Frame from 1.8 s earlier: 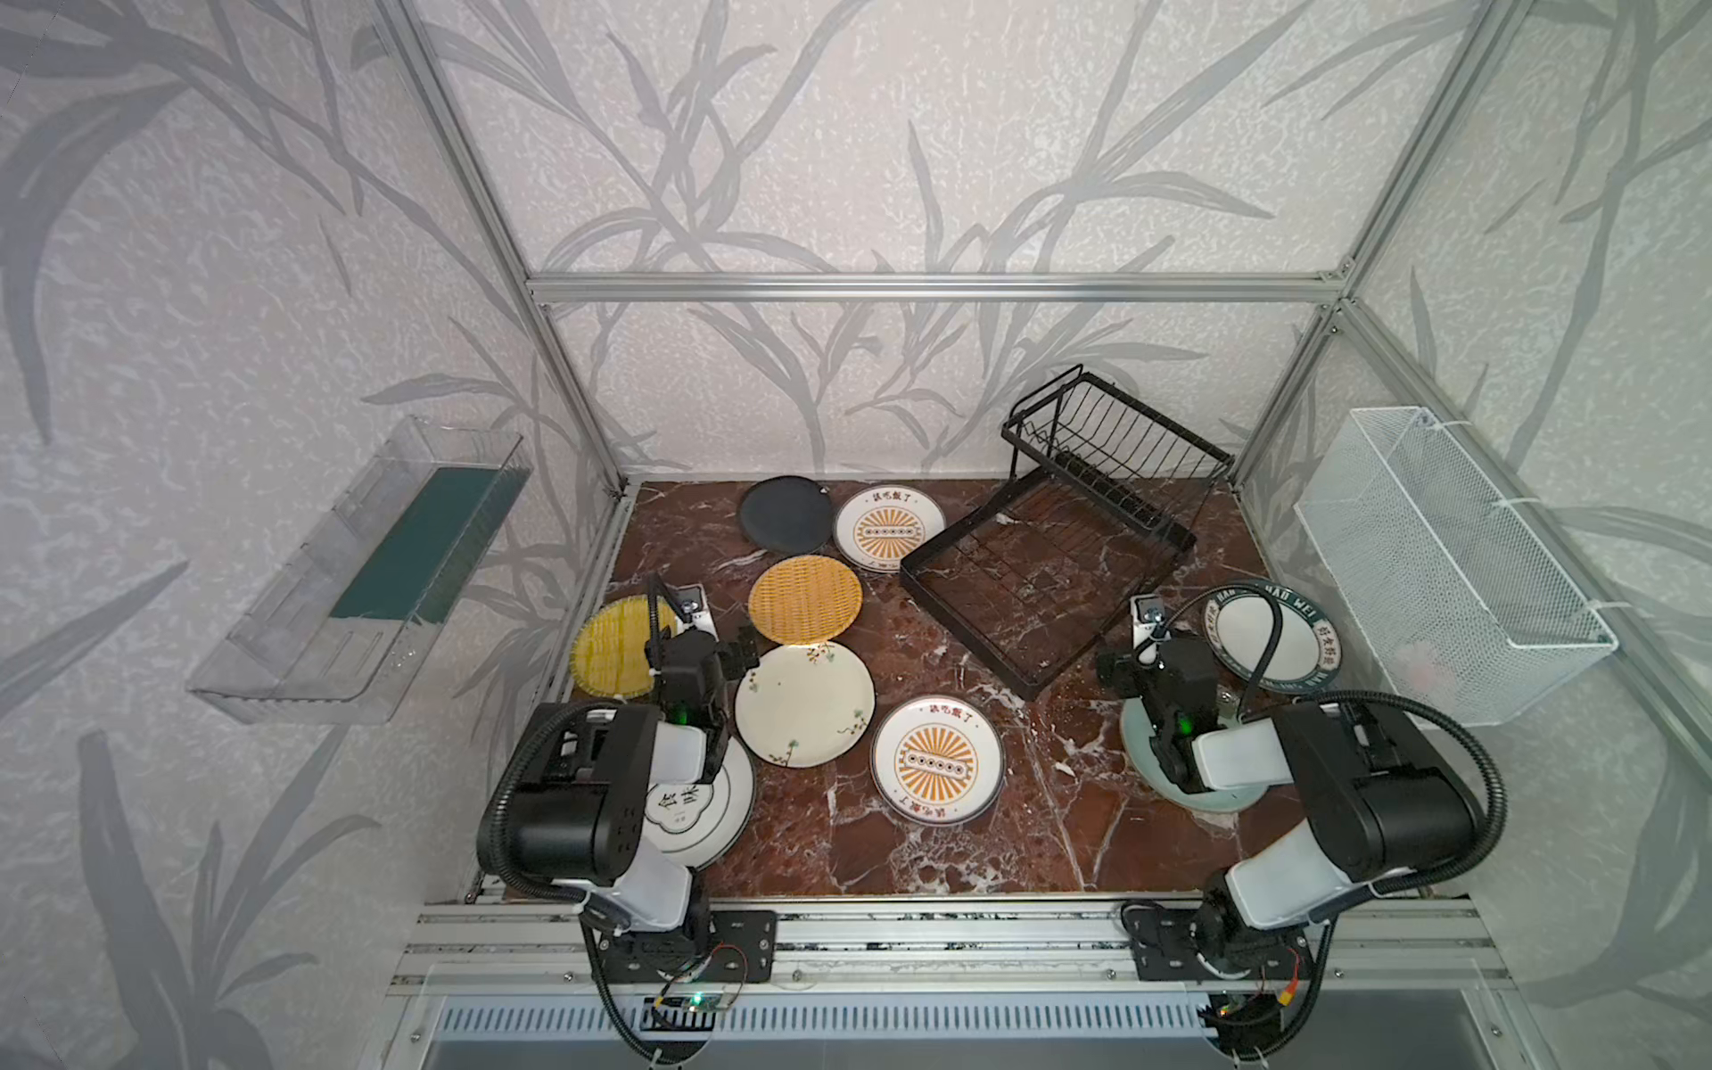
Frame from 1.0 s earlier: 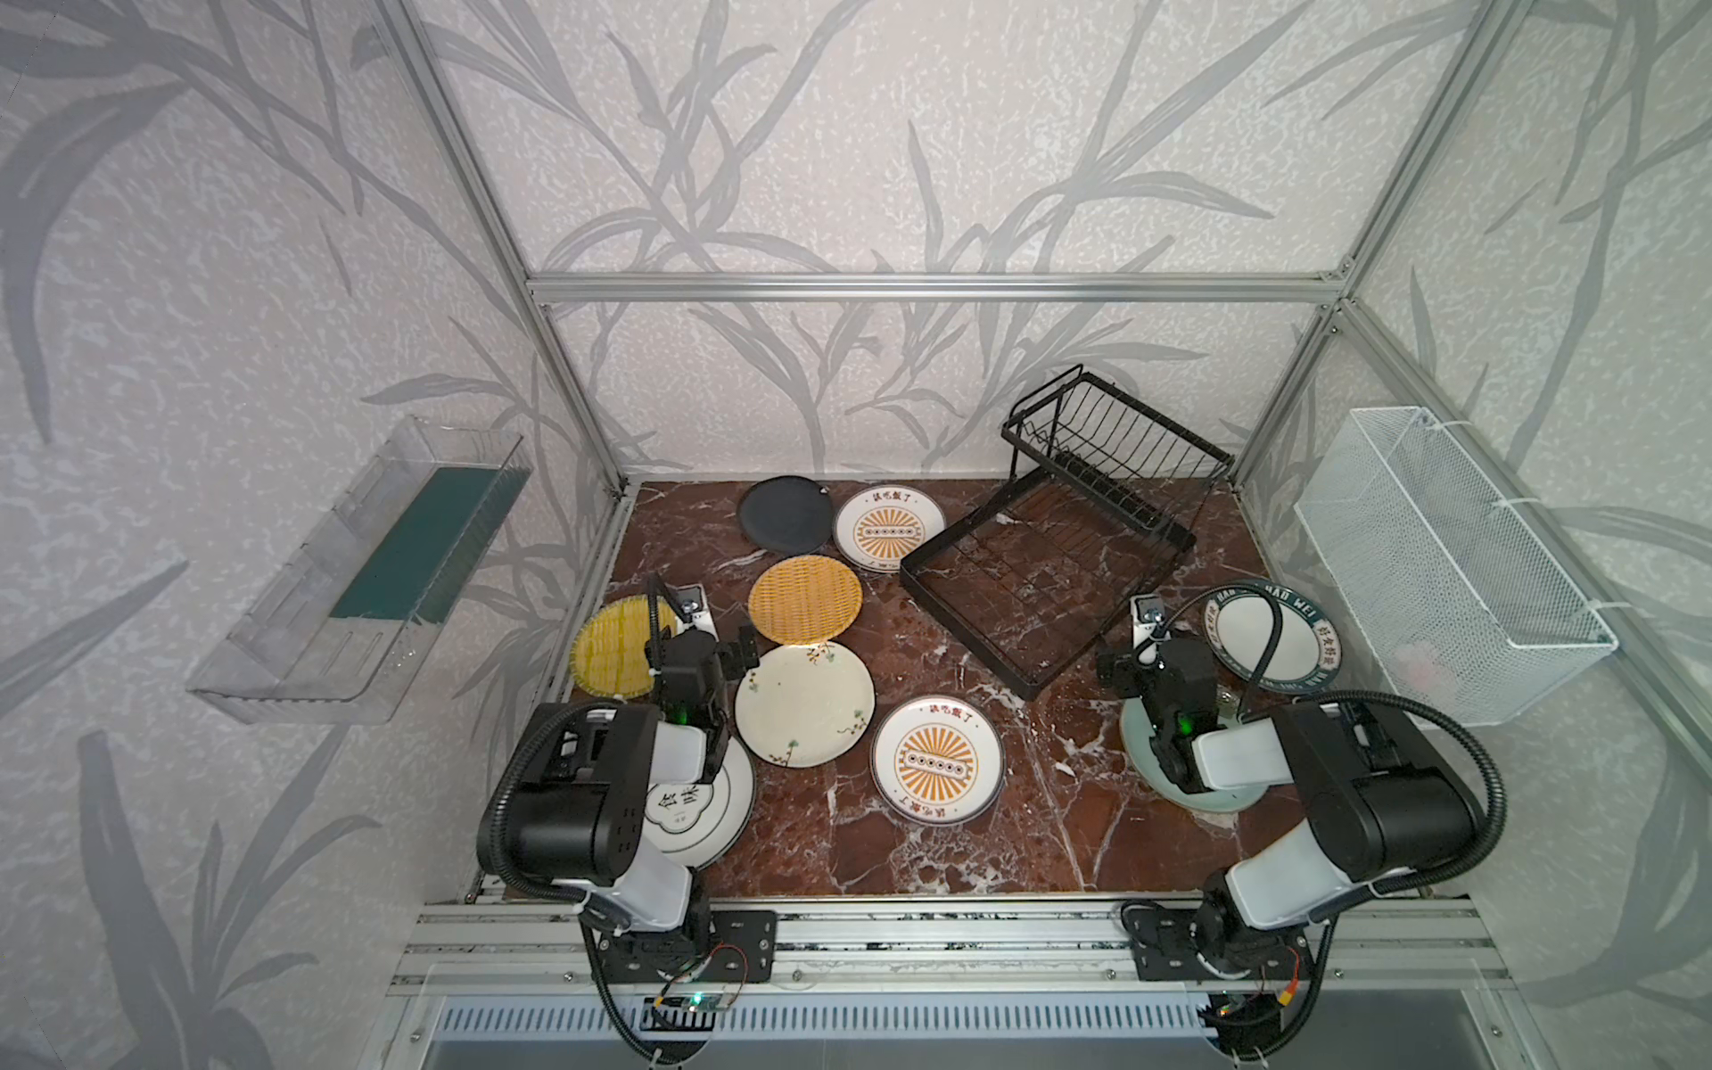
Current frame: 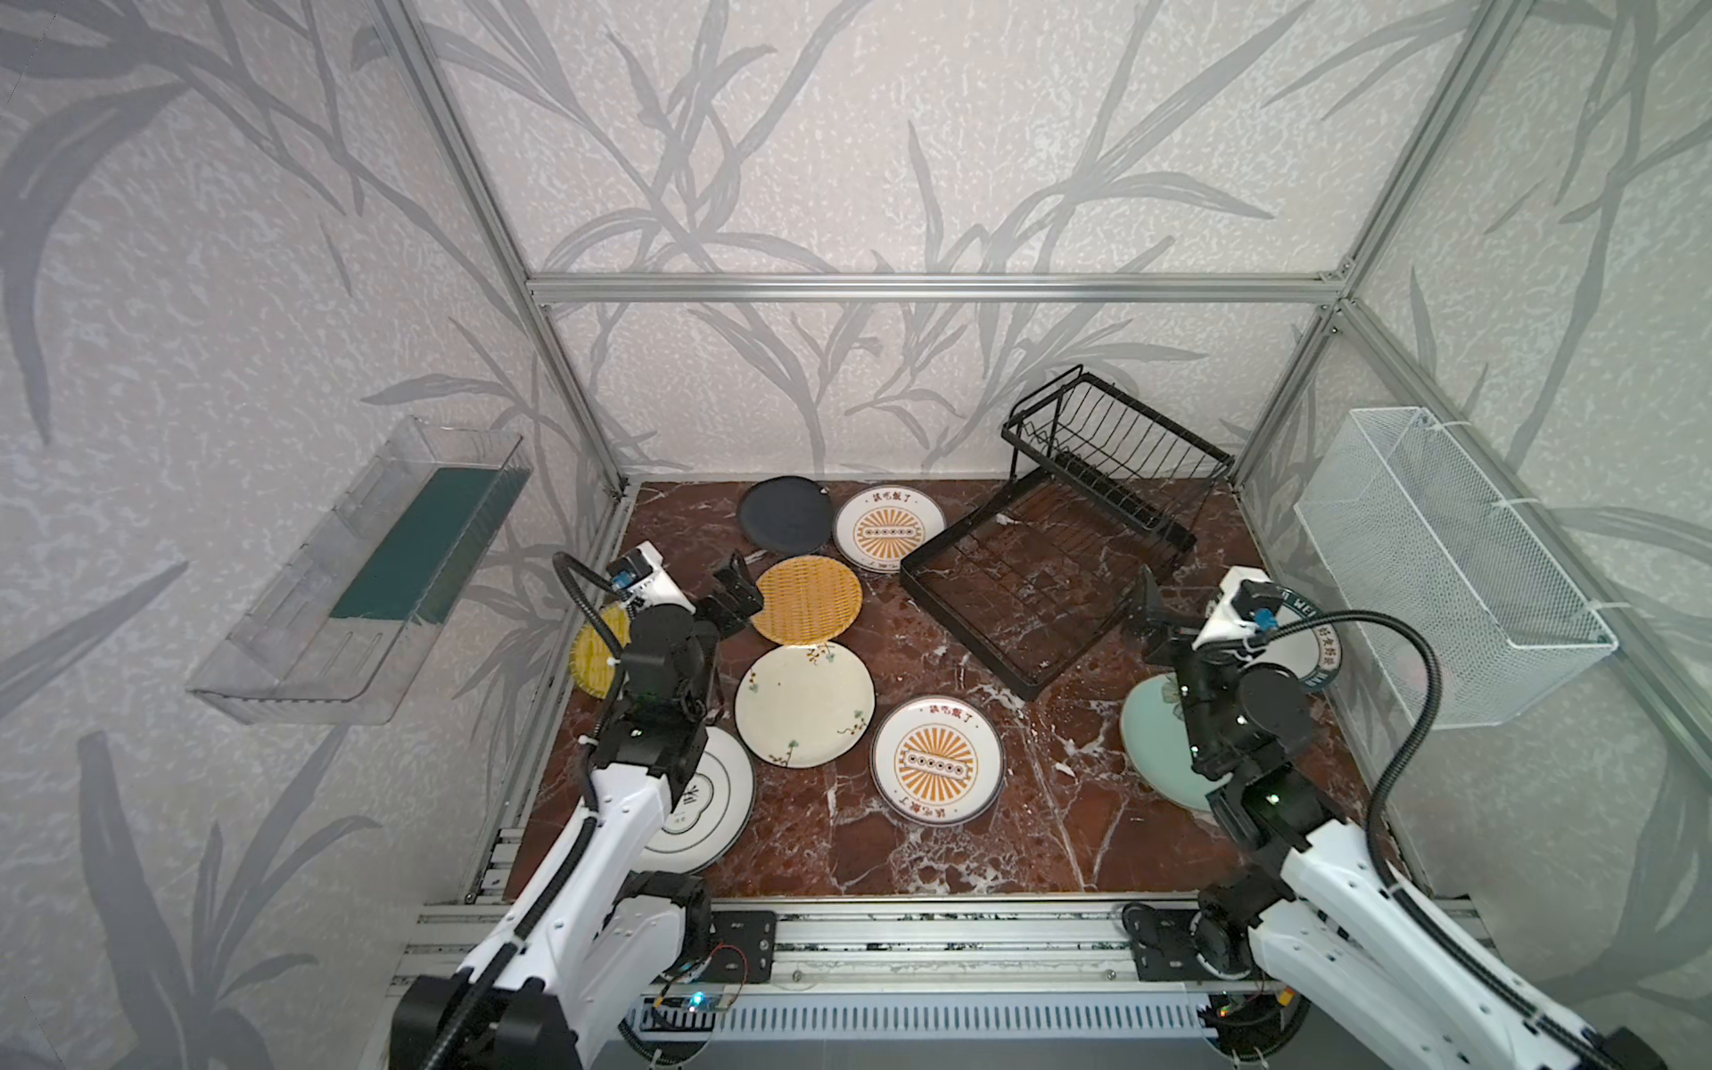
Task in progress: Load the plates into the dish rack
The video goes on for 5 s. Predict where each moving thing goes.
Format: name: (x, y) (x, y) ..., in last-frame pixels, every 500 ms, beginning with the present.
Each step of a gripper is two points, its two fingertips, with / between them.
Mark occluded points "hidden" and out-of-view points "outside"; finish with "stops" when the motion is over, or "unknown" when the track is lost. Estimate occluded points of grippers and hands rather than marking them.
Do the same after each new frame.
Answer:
white plate with dark teal lettered rim: (1271, 637) (1271, 637) (1271, 637) (1271, 637) (1271, 637) (1271, 637) (1264, 635) (1267, 638) (1245, 641) (1207, 637) (1145, 632)
robot's left gripper: (679, 583)/(737, 553) (751, 603)/(776, 564) (804, 587)/(827, 558) (811, 590)/(832, 563) (815, 582)/(832, 556) (814, 577)/(830, 551) (811, 575)/(827, 548) (811, 576)/(827, 549) (811, 579)/(828, 553) (836, 595)/(856, 571) (905, 609)/(930, 592)
robot's right gripper: (1139, 568)/(1215, 577) (1115, 596)/(1176, 609) (1216, 659)/(1244, 708) (1277, 669)/(1285, 718) (1287, 669)/(1288, 706) (1281, 673)/(1280, 691) (1277, 680)/(1277, 682) (1281, 689)/(1281, 692) (1273, 691)/(1273, 693) (1228, 680)/(1228, 682) (1192, 676)/(1193, 678)

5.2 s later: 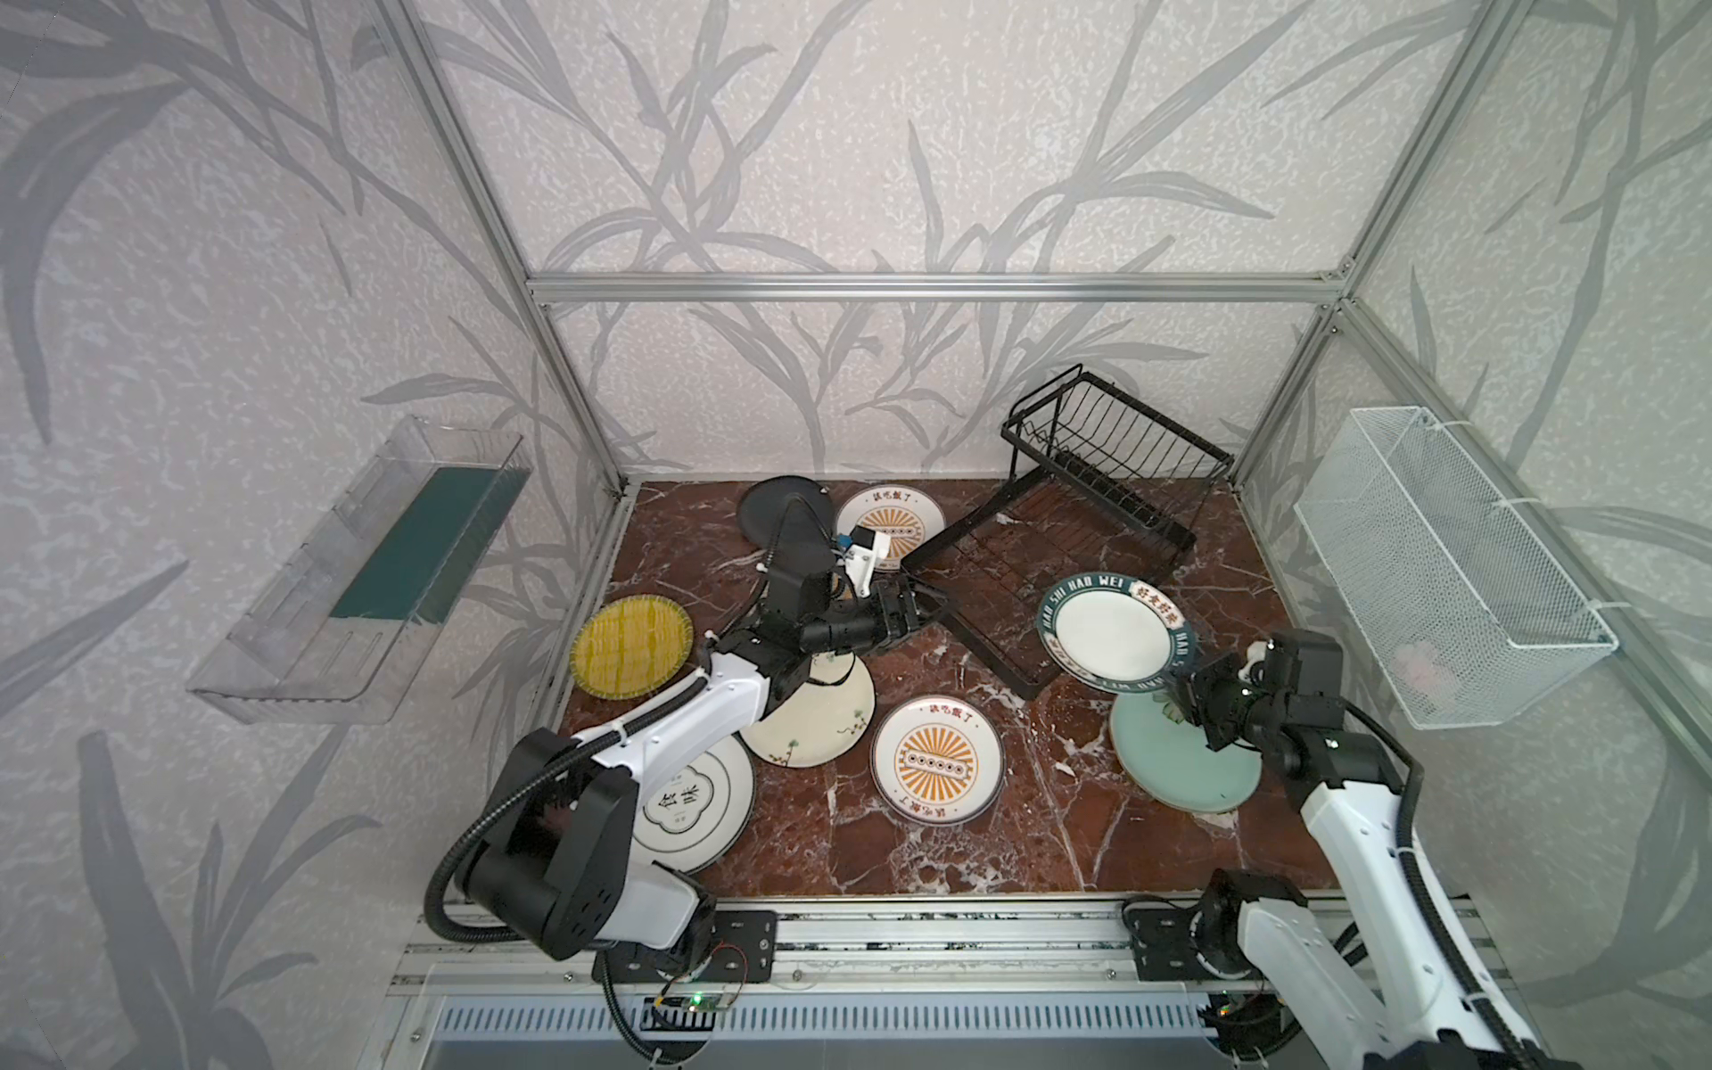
white plate with dark teal lettered rim: (1116, 631) (1046, 631) (1025, 630) (998, 604) (945, 541) (962, 438) (1015, 356) (1042, 344) (1054, 361) (1062, 361) (1065, 374)
robot's left gripper: (931, 619)/(957, 603) (958, 613)/(979, 602) (962, 625)/(978, 616) (964, 630)/(965, 629) (906, 578)/(907, 577) (908, 425)/(911, 425) (977, 355)/(980, 355) (1006, 342)/(1009, 343) (1008, 360)/(1010, 361) (1018, 362)/(1020, 363) (1024, 372)/(1026, 373)
robot's right gripper: (1163, 671)/(1164, 674) (1093, 659)/(1094, 661) (1080, 652)/(1080, 654) (1073, 655)/(1074, 657) (1064, 617)/(1092, 644) (1053, 619)/(1085, 630) (1009, 655)/(1039, 660) (1002, 666)/(1033, 670) stops

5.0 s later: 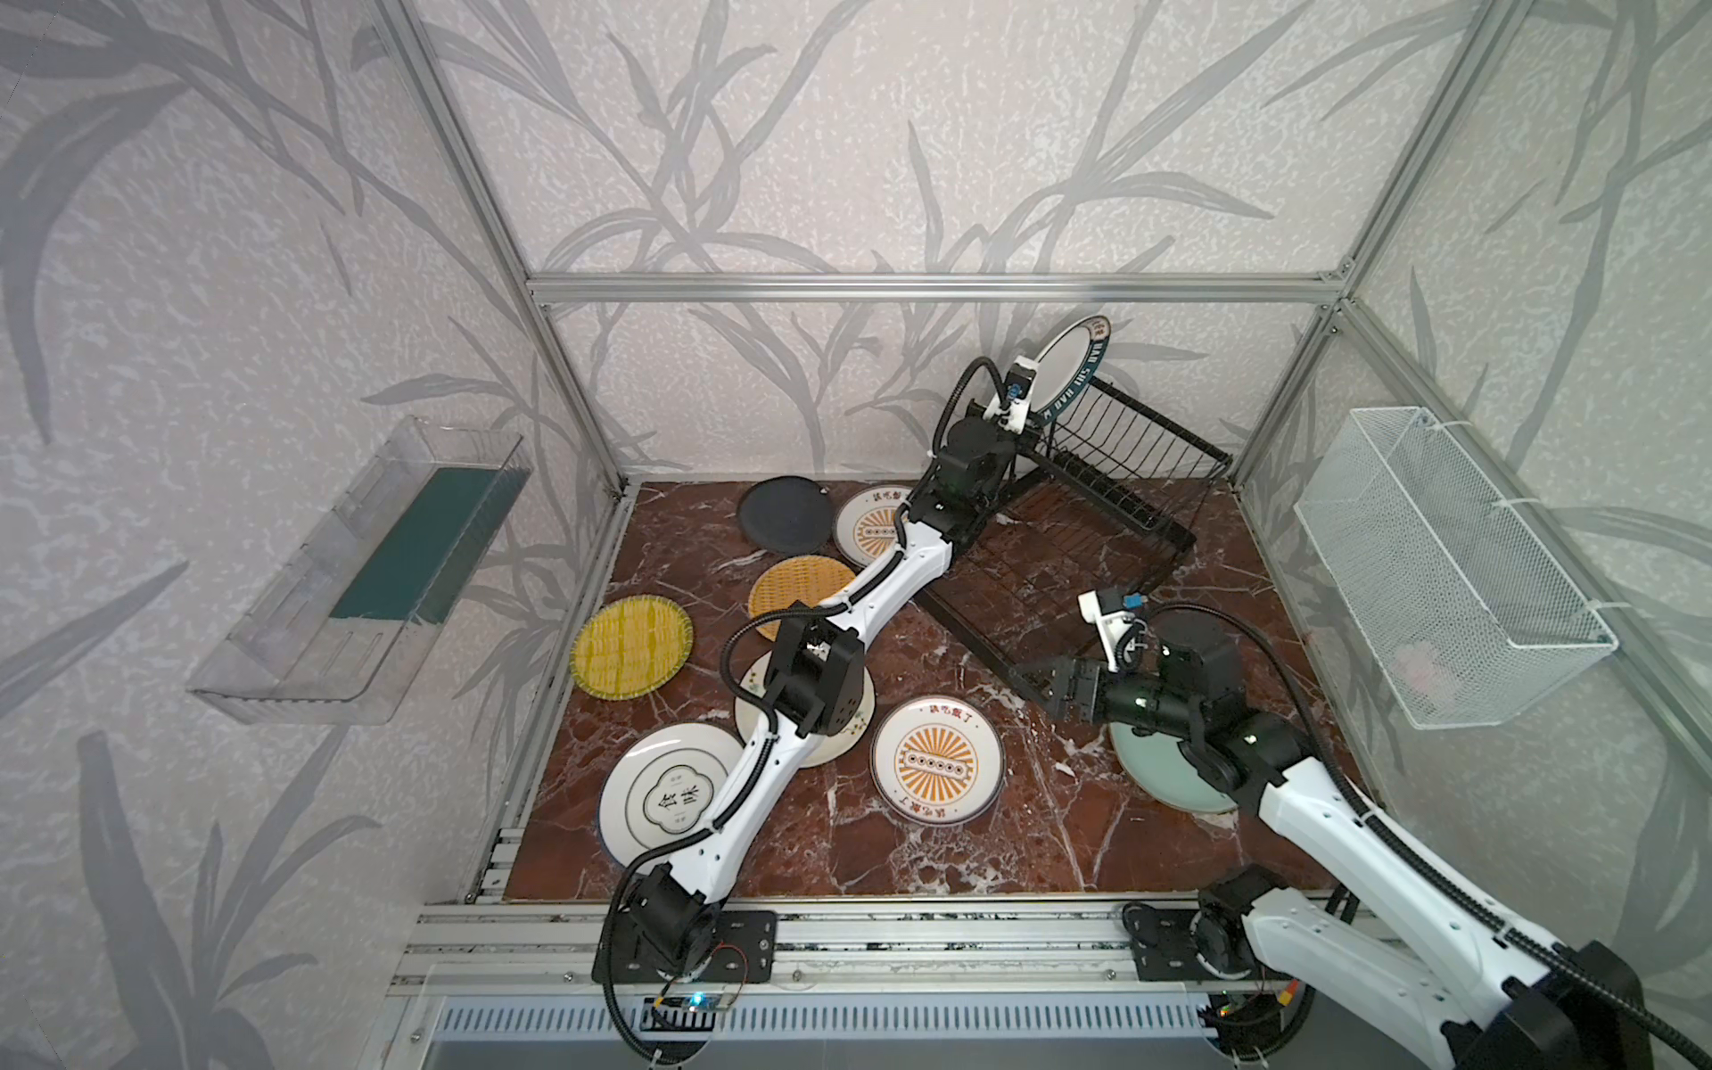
robot's left gripper: (1024, 372)/(1026, 373) (1022, 371)/(1028, 373) (1016, 361)/(1034, 368) (997, 369)/(1052, 394) (922, 358)/(991, 380) (898, 516)/(934, 524) (921, 535)/(949, 544) (928, 561)/(943, 566) (925, 551)/(948, 562) (921, 528)/(943, 541) (924, 541)/(937, 550)
robot's right gripper: (1010, 675)/(1044, 674) (1011, 676)/(1044, 676) (1011, 677)/(1045, 678) (1015, 666)/(1053, 666) (1037, 648)/(1084, 653) (1067, 644)/(1118, 661) (1089, 632)/(1137, 656) (1102, 624)/(1147, 650) stops

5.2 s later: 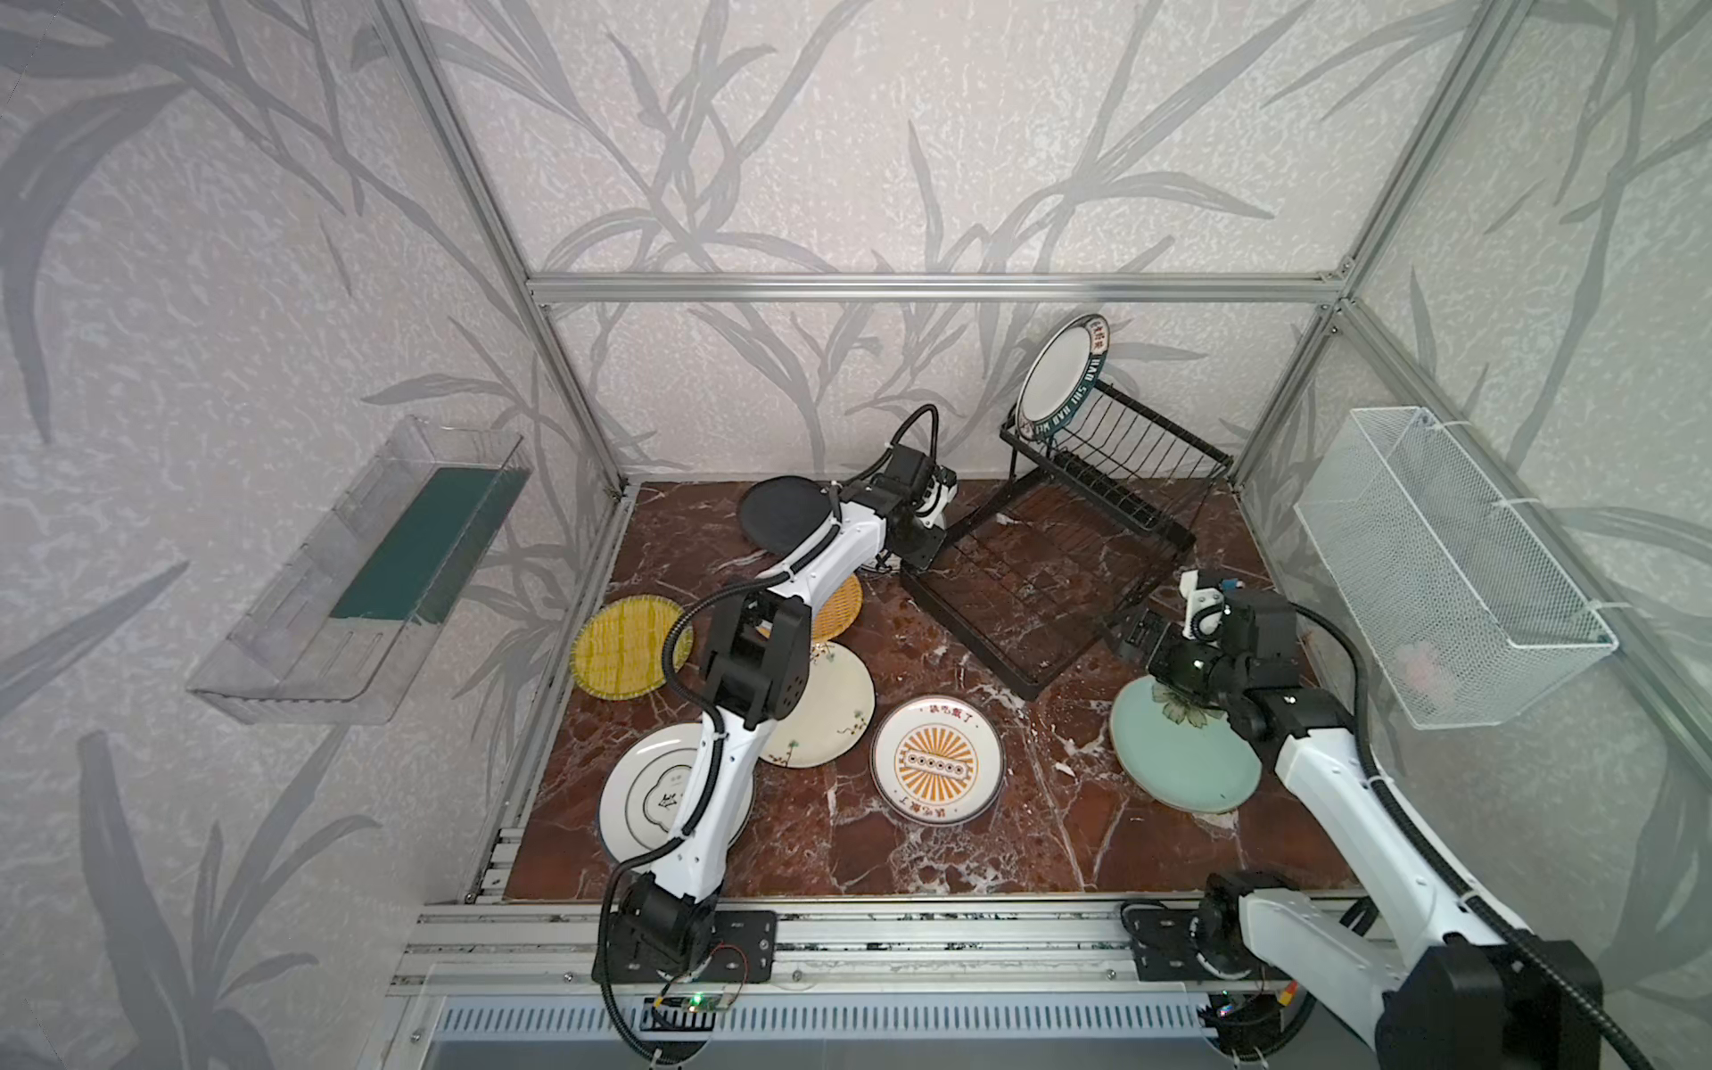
white plate with dark teal lettered rim: (1062, 377) (1065, 380) (1054, 390) (1030, 399) (1005, 407) (992, 410) stops
black wire dish rack: (1065, 530) (1073, 535) (1072, 545) (1056, 554) (1039, 562) stops
robot's left gripper: (927, 545)/(937, 551) (935, 561)/(936, 562) (935, 581)/(936, 581) (916, 599)/(916, 599) (903, 614)/(903, 614) (893, 627)/(894, 627) (881, 597)/(911, 604) (850, 578)/(903, 581) stops
robot's right gripper: (1099, 621)/(1143, 648) (1100, 620)/(1144, 647) (1101, 620)/(1146, 648) (1113, 619)/(1158, 649) (1160, 638)/(1201, 681) (1179, 663)/(1215, 713) (1201, 674)/(1232, 731) (1217, 707)/(1239, 771) (1234, 709)/(1257, 777) (1225, 743)/(1247, 810) (1202, 714)/(1213, 762)

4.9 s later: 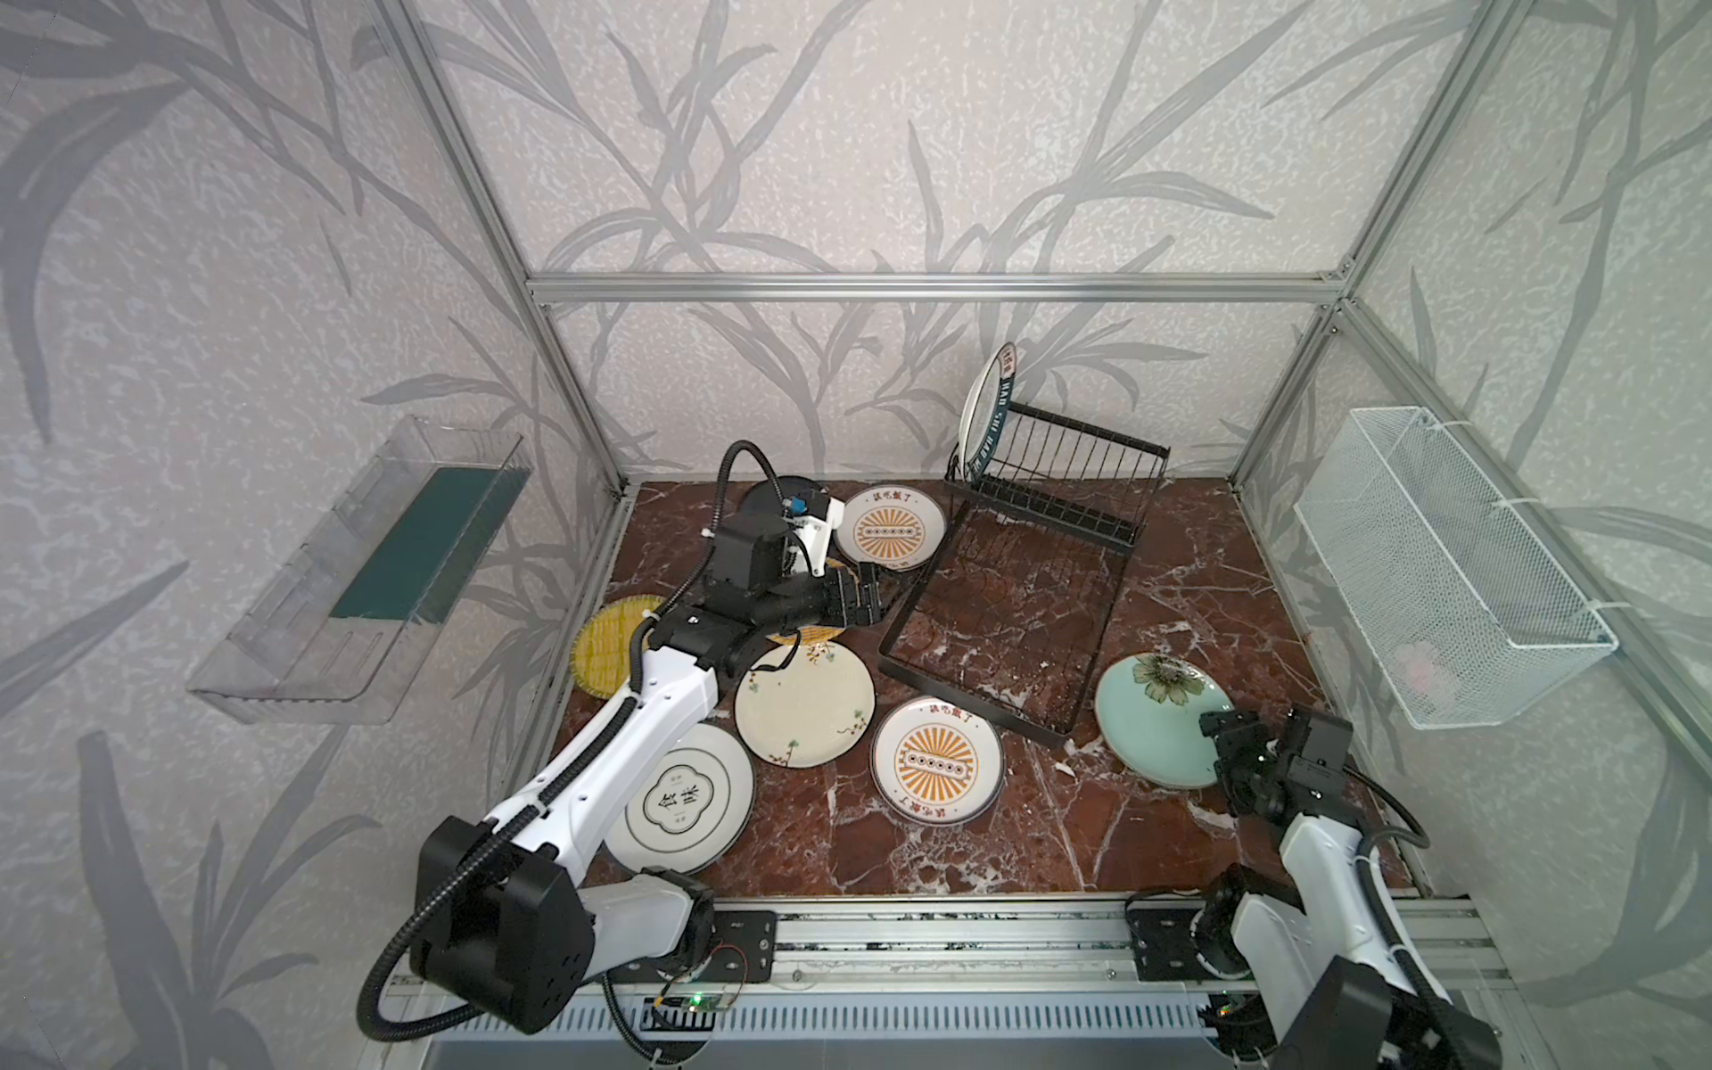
mint green plate with flower: (1169, 720) (1156, 695) (1156, 695) (1169, 685) (1184, 675) (1209, 663) (1177, 643) (1084, 648) (1020, 629) (1003, 612) (976, 598)
robot's left gripper: (859, 579)/(908, 581) (859, 580)/(907, 583) (854, 578)/(904, 580) (851, 578)/(901, 579) (849, 579)/(899, 577) (852, 572)/(886, 545) (865, 567)/(891, 542) (919, 599)/(945, 580) (938, 611)/(962, 594) (951, 604)/(956, 598) (947, 600)/(948, 598)
robot's right gripper: (1203, 717)/(1217, 770) (1197, 708)/(1205, 740) (1201, 725)/(1206, 740) (1200, 731)/(1202, 736) (1228, 715)/(1229, 718) (1262, 693)/(1263, 696) (1239, 670)/(1240, 673) (1143, 666)/(1145, 668) (1079, 638)/(1081, 640) (1057, 623)/(1059, 624) (1036, 586)/(1055, 613)

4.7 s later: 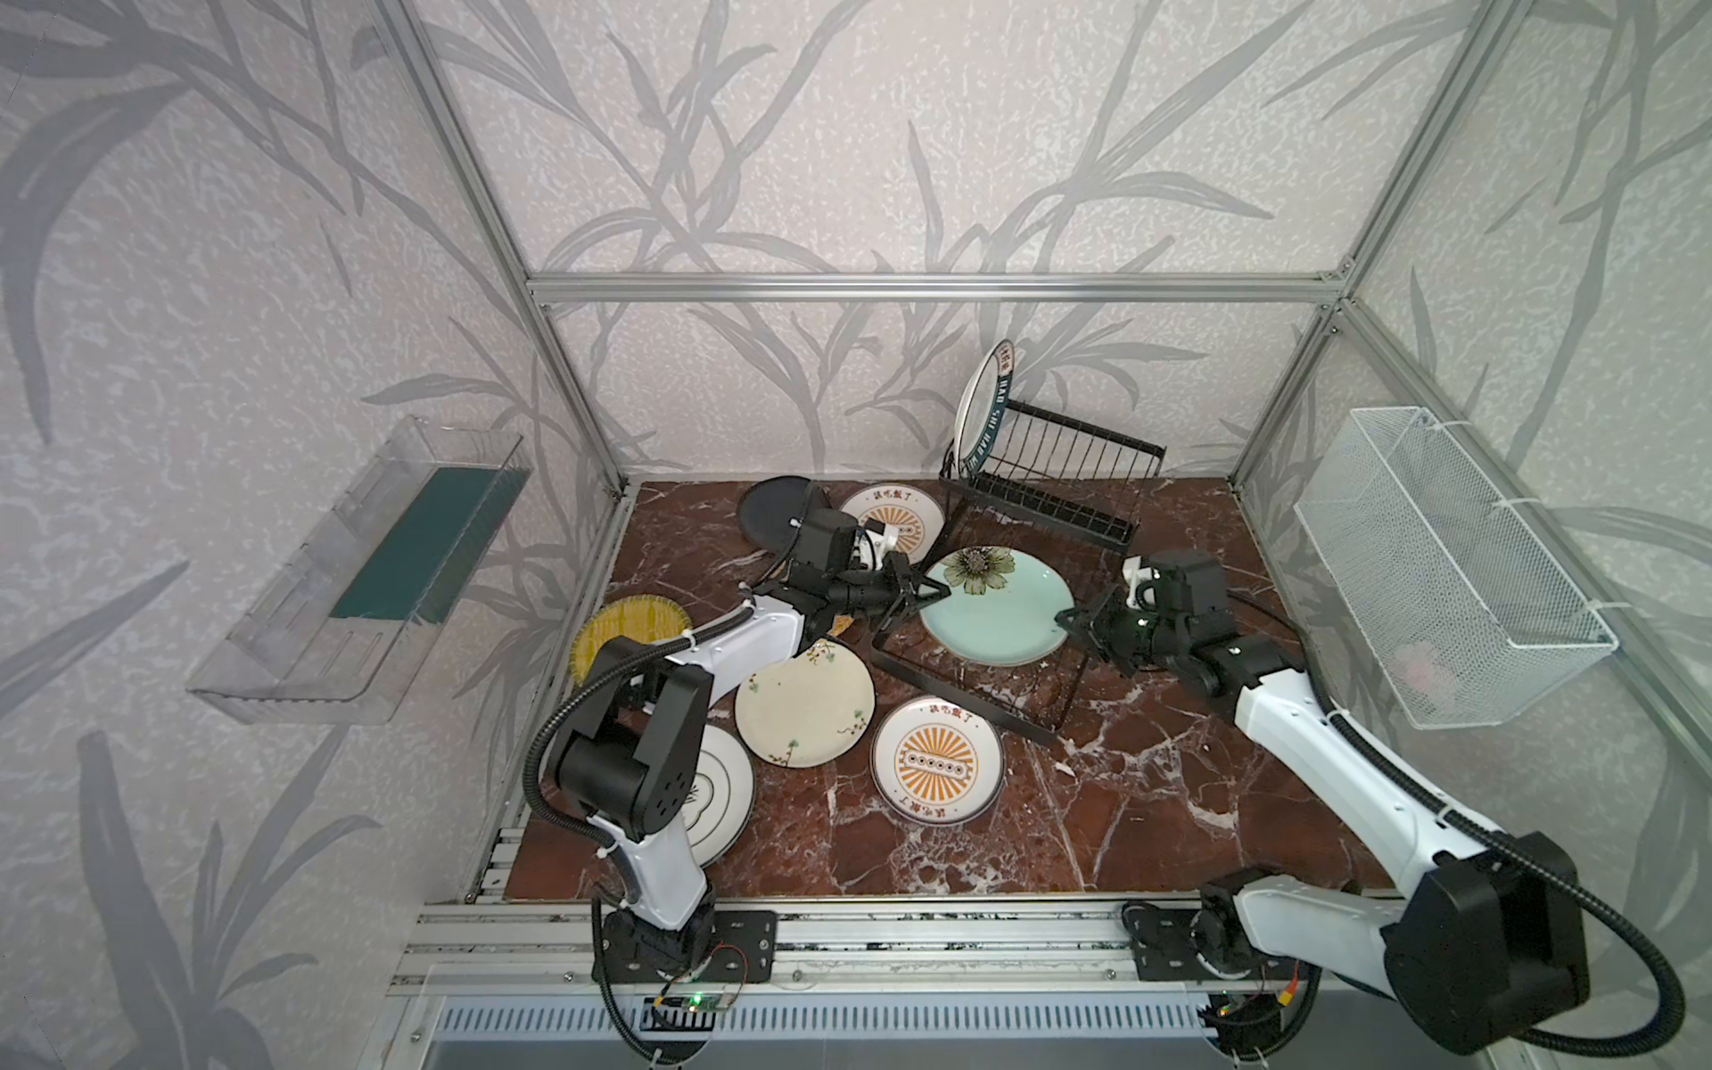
mint green plate with flower: (995, 605) (958, 592) (935, 516) (992, 415) (1020, 382) (1026, 381) (1030, 383) (1025, 402) (1021, 411) stops
robot's left gripper: (949, 595)/(951, 593) (927, 597)/(929, 595) (873, 500)/(875, 499) (953, 383)/(956, 385) (994, 363)/(997, 364) (1009, 352)/(1012, 353) (1009, 371)/(1011, 372) (1008, 387)/(1011, 389) stops
robot's right gripper: (1054, 616)/(1056, 618) (1036, 567)/(1063, 599) (1052, 559)/(1090, 577) (1037, 589)/(1073, 604) (1008, 616)/(1043, 627) (1005, 624)/(1040, 636) (1004, 633)/(1040, 645) (1005, 640)/(1040, 651) stops

